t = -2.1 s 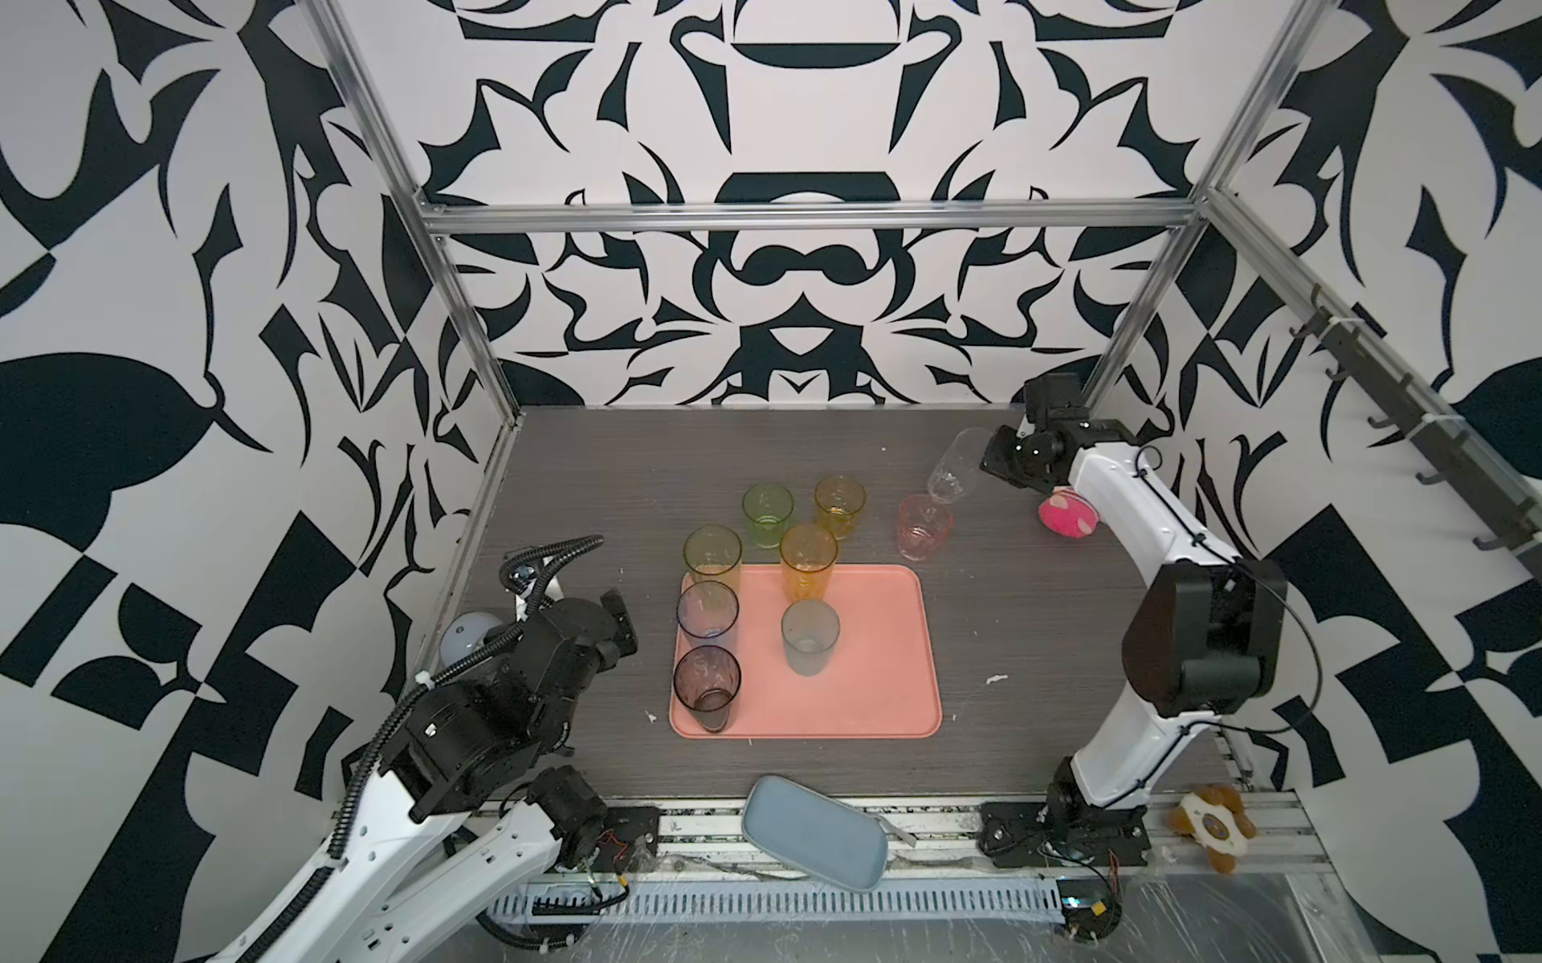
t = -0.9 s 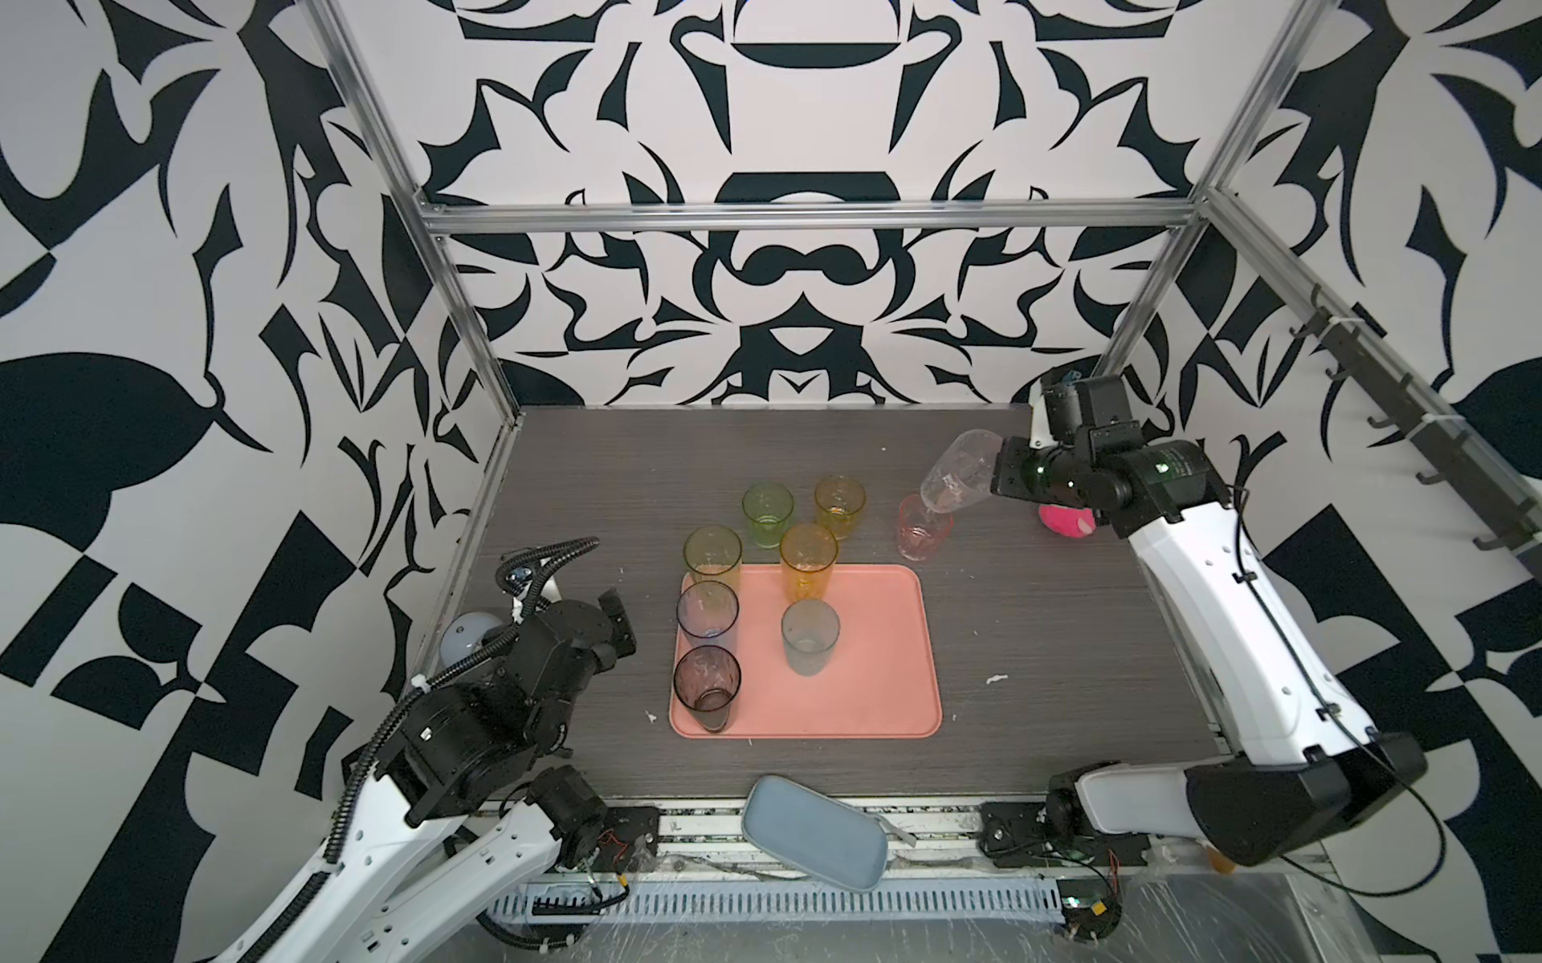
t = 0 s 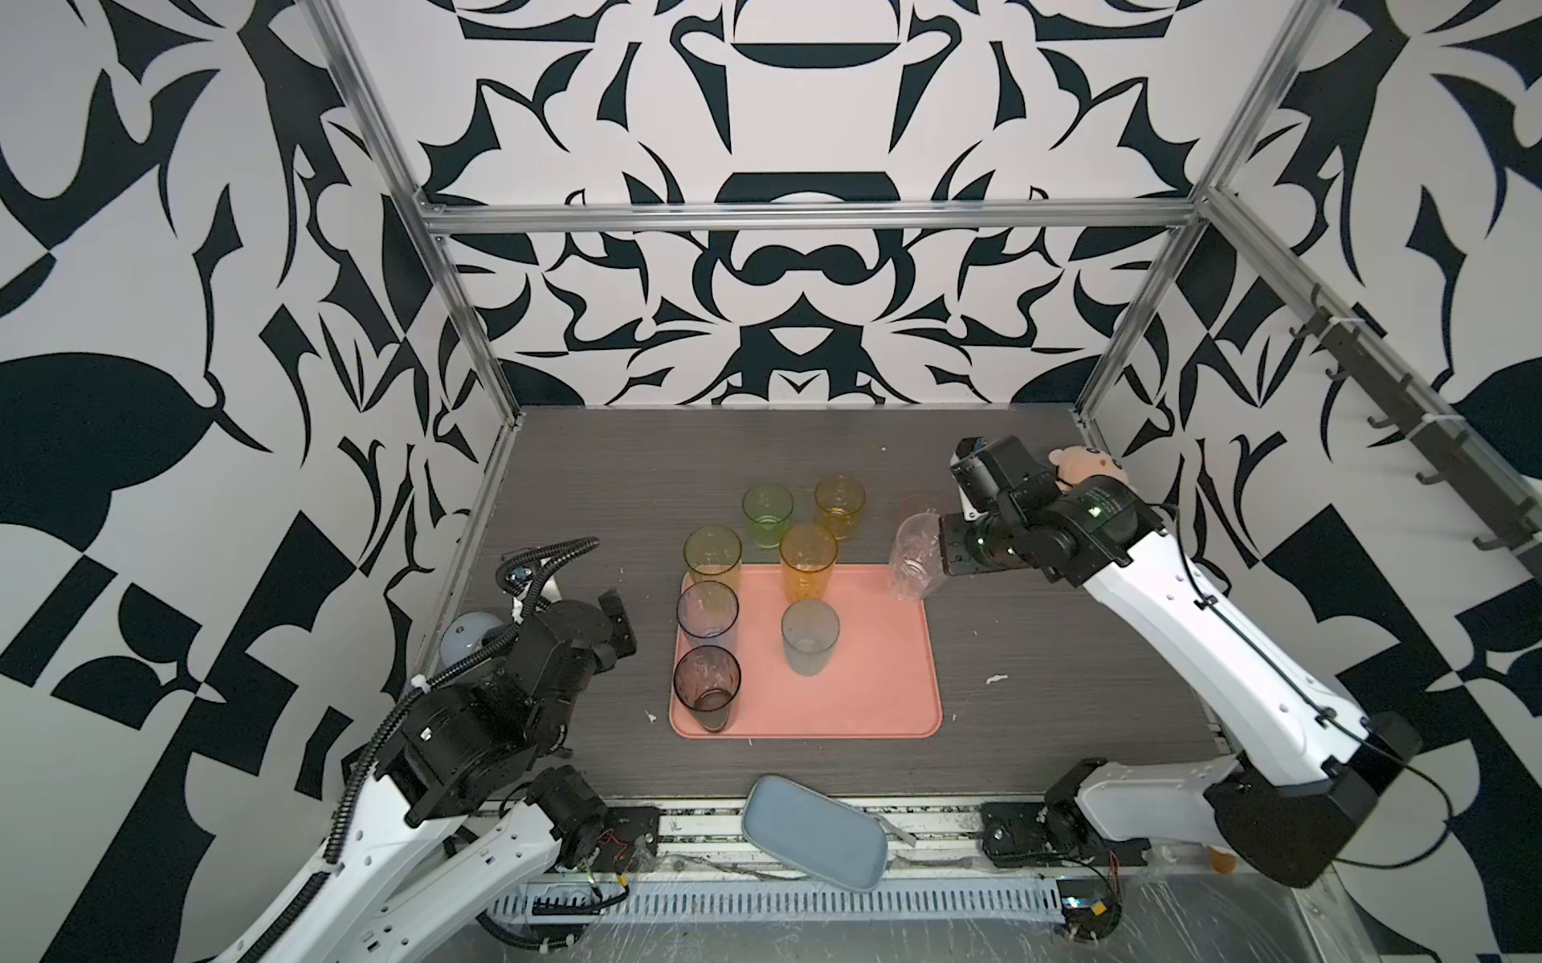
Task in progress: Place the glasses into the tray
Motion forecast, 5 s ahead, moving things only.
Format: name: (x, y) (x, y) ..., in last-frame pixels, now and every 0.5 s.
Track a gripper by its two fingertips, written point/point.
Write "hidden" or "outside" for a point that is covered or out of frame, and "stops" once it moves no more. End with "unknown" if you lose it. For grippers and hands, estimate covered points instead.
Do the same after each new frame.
tall clear glass: (916, 554) (903, 604) (873, 647) (832, 682) (814, 689) stops
robot's right gripper: (956, 546)/(957, 546) (943, 592)/(944, 592) (912, 637)/(913, 637) (867, 667)/(868, 666) (848, 672)/(849, 672) (841, 672)/(849, 669) (839, 662)/(866, 654) (839, 601)/(872, 588) (856, 505)/(890, 494) (826, 466)/(856, 457) (791, 475)/(819, 467)

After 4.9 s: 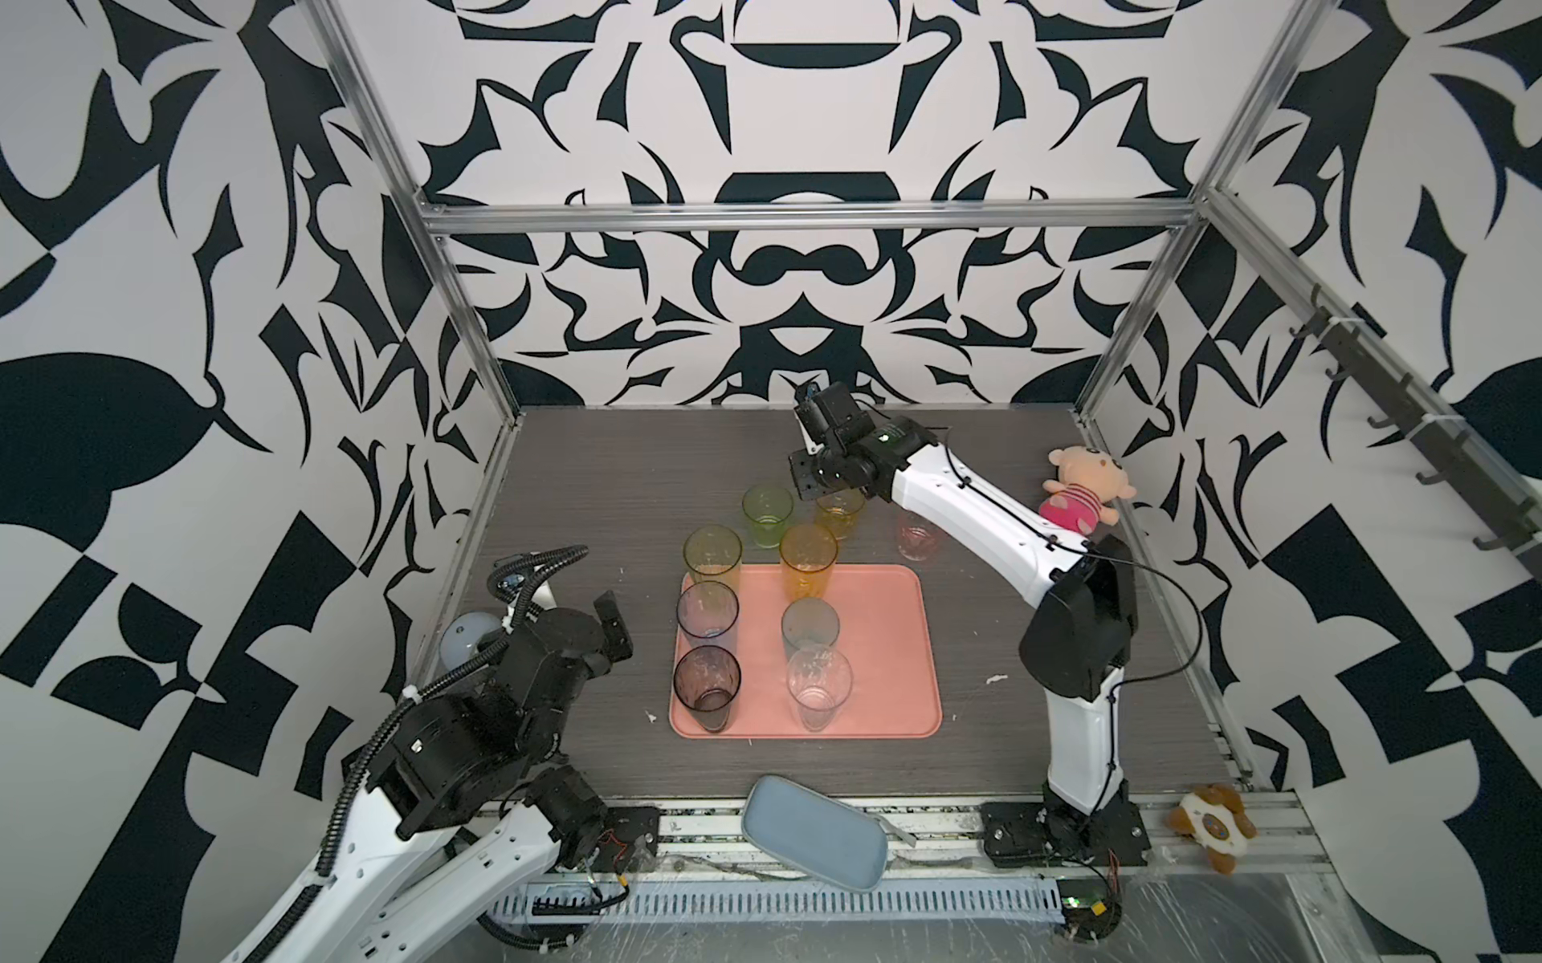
short green glass: (766, 513) (766, 513) (766, 513) (766, 513) (766, 513) (766, 511) (763, 504) (761, 496) (790, 449) (833, 450) (875, 492)
robot's right gripper: (795, 475)/(823, 467) (779, 485)/(806, 477) (774, 491)/(799, 484) (772, 494)/(792, 488) (774, 499)/(791, 494) (776, 498)/(787, 495) (783, 498)/(783, 498) (784, 487)/(785, 487) (812, 439)/(813, 439) (865, 440)/(865, 440) (908, 482)/(909, 482)

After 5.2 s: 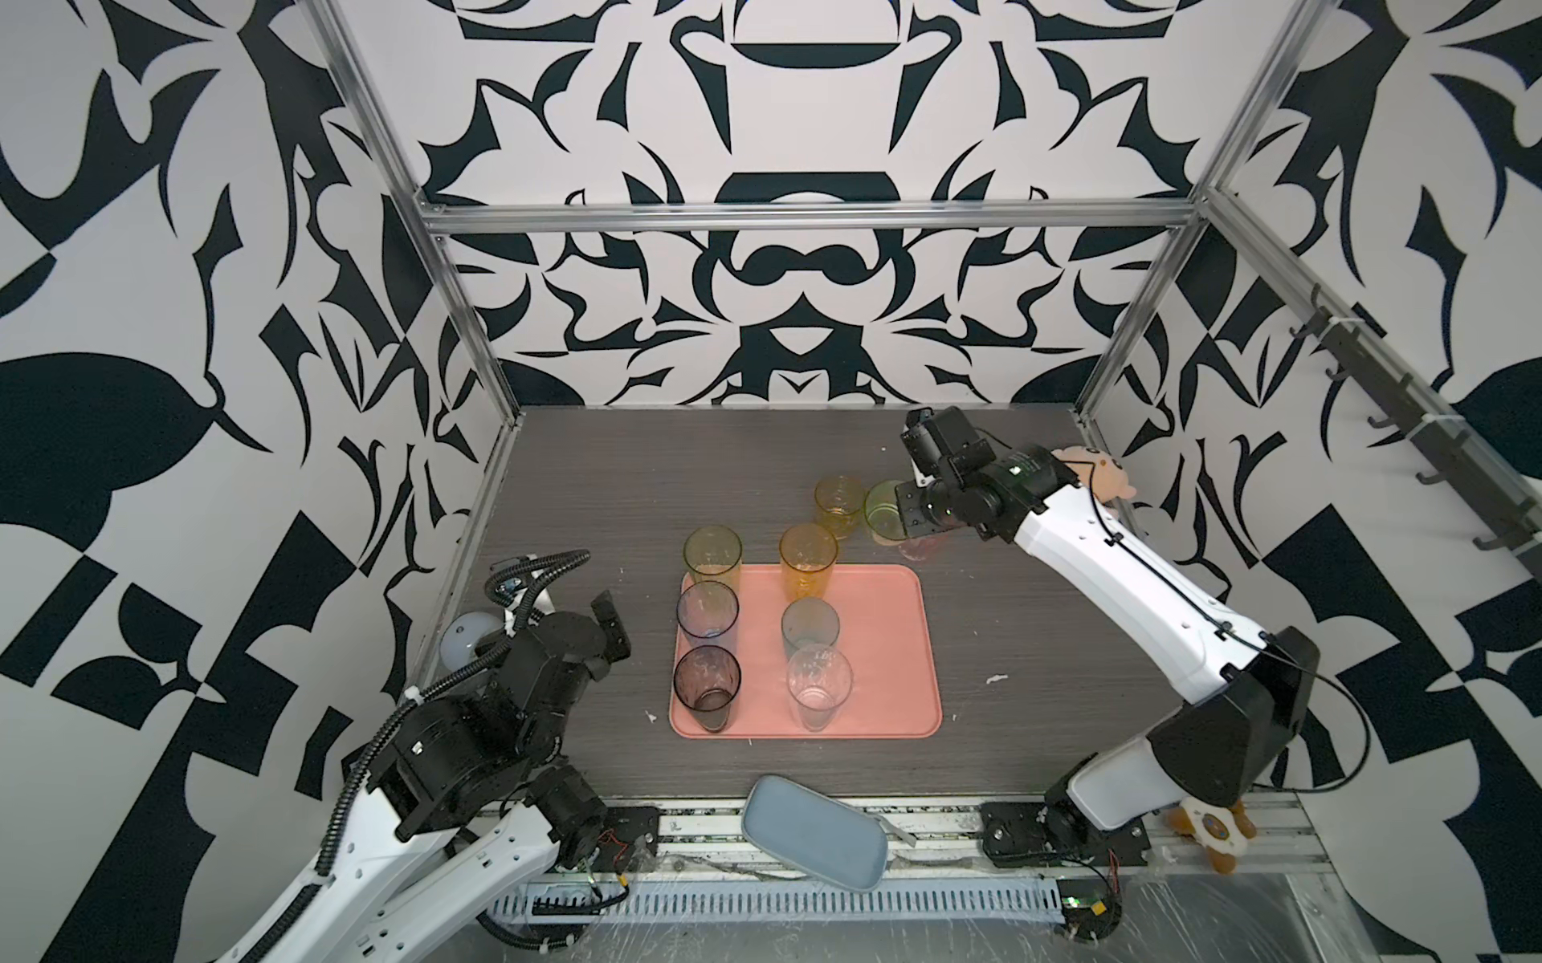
short green glass: (889, 513) (890, 542) (891, 571) stops
robot's right gripper: (921, 506)/(922, 506) (923, 552)/(924, 552) (923, 567)/(924, 567) (916, 576)/(919, 576) (903, 575)/(929, 574) (896, 535)/(928, 535) (878, 481)/(909, 480) (858, 480)/(886, 479) (849, 491)/(875, 489) (847, 491)/(860, 490) (852, 488)/(853, 488)

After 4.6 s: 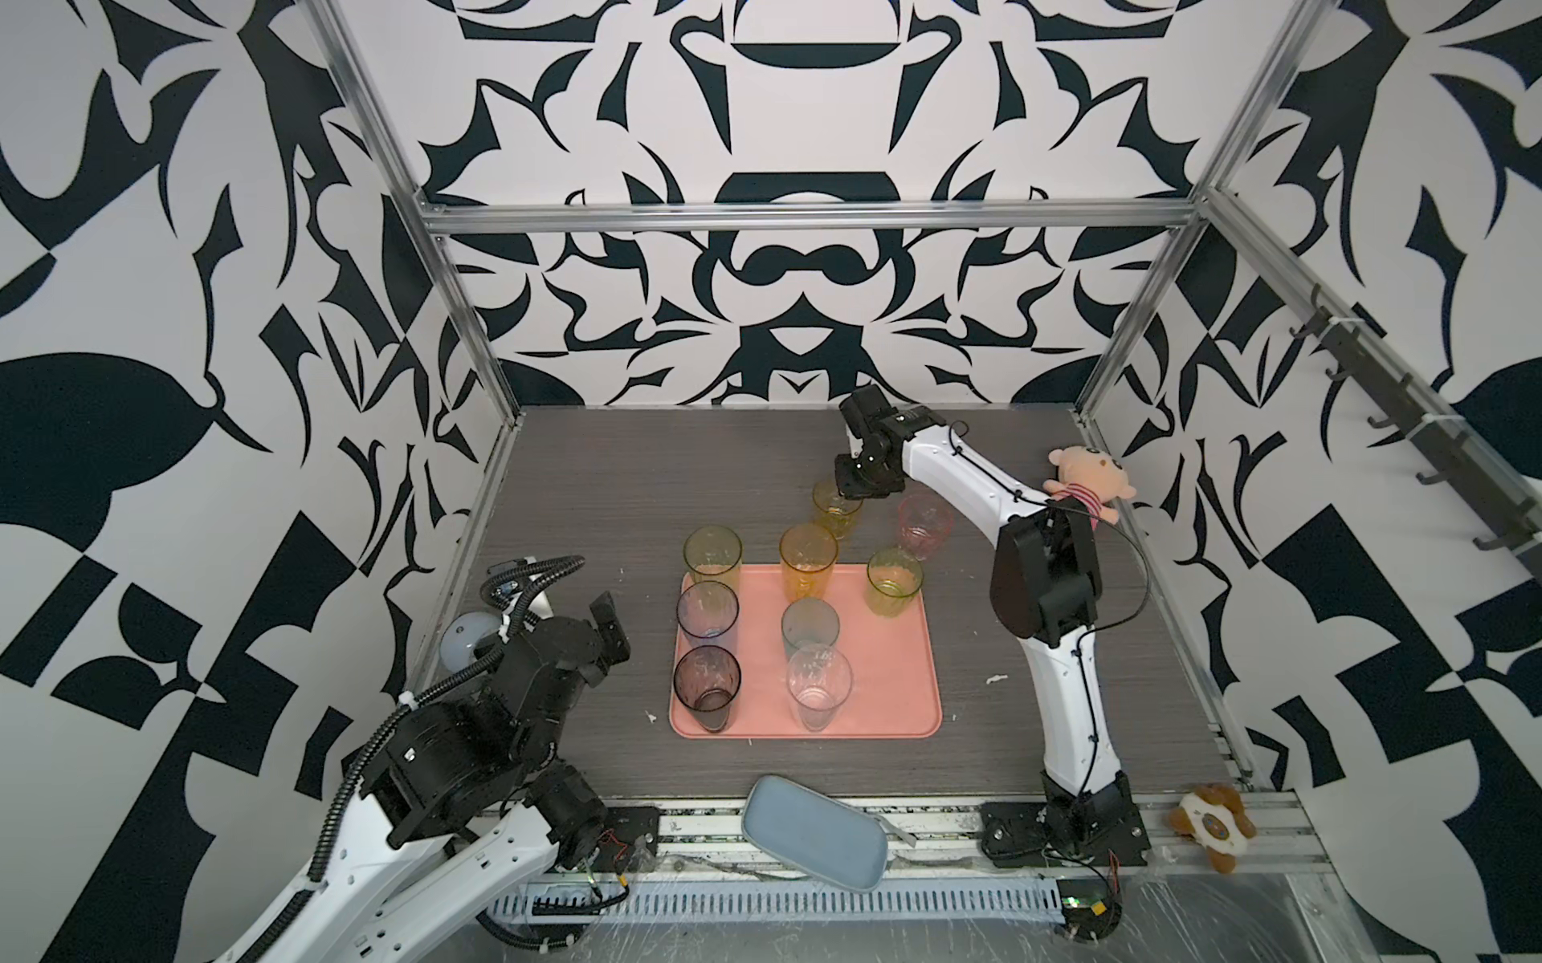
short amber glass: (836, 506) (829, 494) (831, 486) (844, 472) (871, 477) (894, 513) (901, 571) (900, 623) stops
robot's right gripper: (849, 491)/(859, 490) (852, 489)/(853, 489) (853, 484)/(854, 484) (873, 452)/(874, 452) (902, 474)/(903, 474) (929, 505)/(930, 505) (933, 569)/(934, 569) (933, 620)/(934, 619) stops

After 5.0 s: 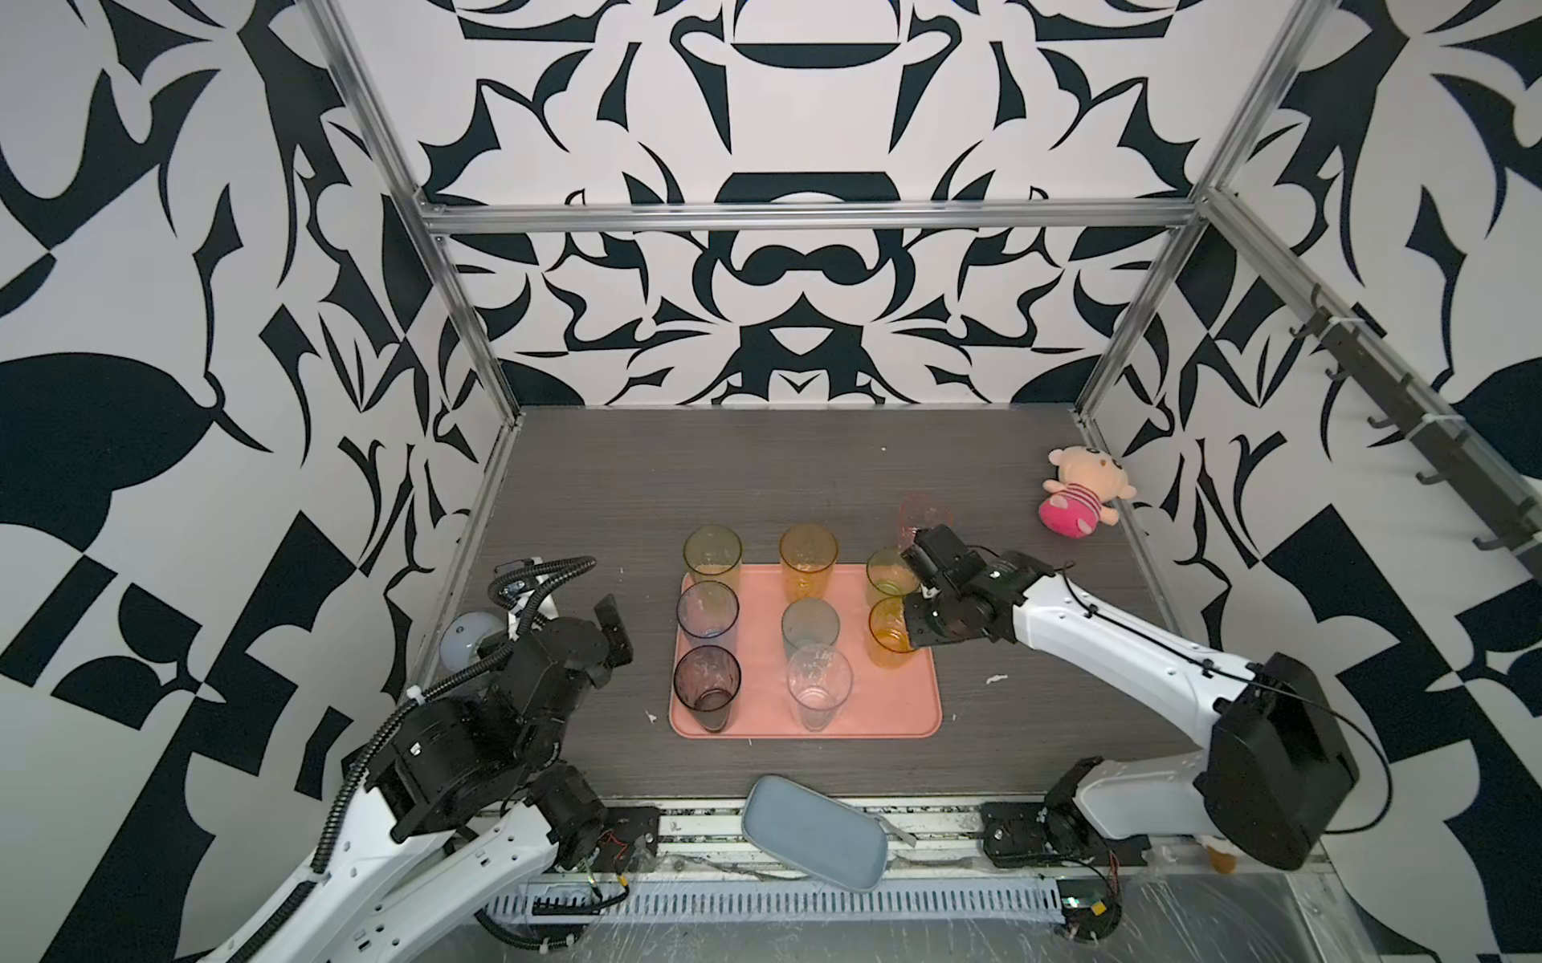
short pink glass: (920, 525) (920, 525) (920, 525) (920, 525) (920, 525) (920, 525) (920, 525) (920, 525) (920, 524) (929, 519) (961, 528)
robot's right gripper: (924, 626)/(925, 626) (915, 623)/(934, 620) (913, 593)/(938, 590) (926, 552)/(957, 549) (947, 506)/(978, 509) (940, 510)/(969, 515) (938, 518)/(963, 524) (939, 520)/(958, 525) (942, 524)/(952, 527) (954, 527)/(955, 527) (1007, 515)/(1008, 515)

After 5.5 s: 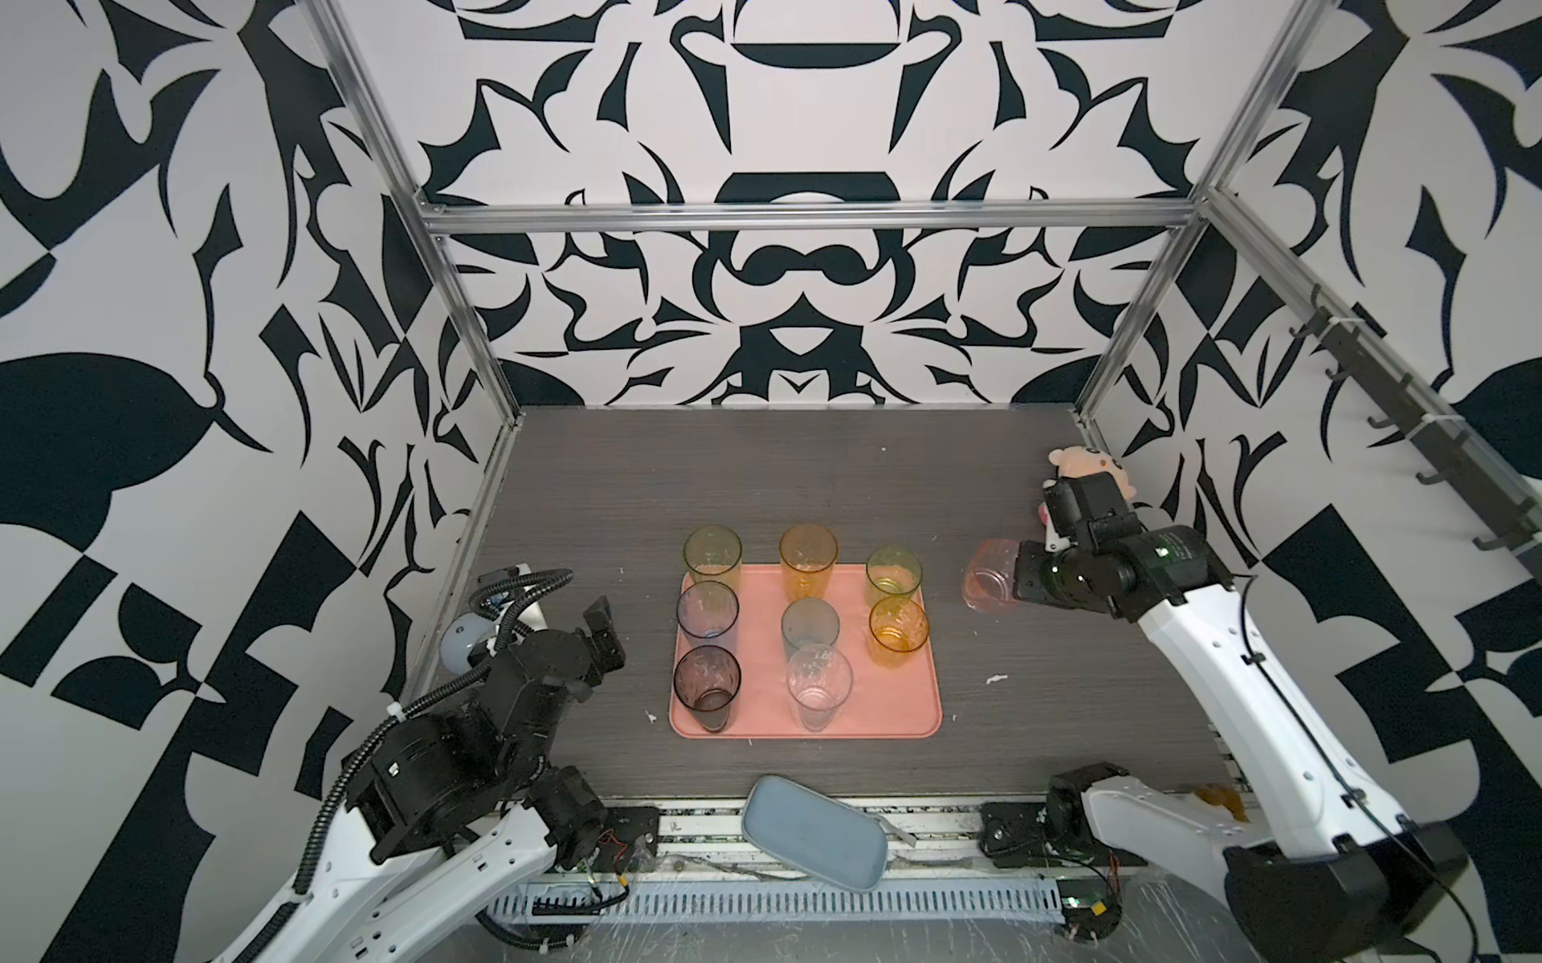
short pink glass: (990, 575) (969, 648) (944, 690) (922, 698) stops
robot's left gripper: (529, 624)/(606, 602) (532, 623)/(610, 602) (534, 622)/(613, 601) (535, 622)/(614, 601) (535, 622)/(614, 601) (536, 622)/(614, 601) (535, 622)/(614, 601) (523, 610)/(604, 590) (532, 553)/(619, 545) (528, 508)/(609, 499) (510, 526)/(581, 510)
robot's right gripper: (1031, 581)/(1032, 582) (1010, 660)/(1011, 660) (982, 699)/(983, 699) (946, 696)/(947, 696) (939, 697)/(940, 697) (930, 696)/(942, 696) (928, 683)/(957, 684) (935, 635)/(973, 629) (949, 563)/(1004, 553) (961, 520)/(1035, 514) (977, 513)/(1047, 514)

